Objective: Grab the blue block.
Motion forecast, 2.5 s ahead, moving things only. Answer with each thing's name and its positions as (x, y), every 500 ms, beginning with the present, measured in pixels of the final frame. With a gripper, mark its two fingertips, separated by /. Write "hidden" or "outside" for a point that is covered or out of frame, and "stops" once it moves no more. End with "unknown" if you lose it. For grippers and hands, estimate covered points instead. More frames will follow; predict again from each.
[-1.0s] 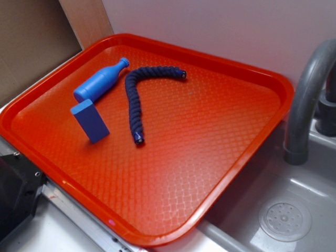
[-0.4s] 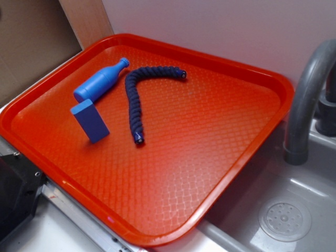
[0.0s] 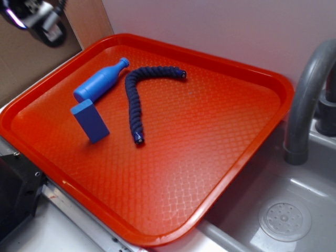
blue rectangular block: (90, 121) (90, 121) (90, 121) (89, 117) (83, 99) (77, 82)
robot's right gripper: (37, 22)/(61, 34) (69, 68)/(90, 86) (88, 98)/(106, 118) (95, 109)/(113, 130) (93, 111)/(105, 125) (83, 79)/(95, 89)

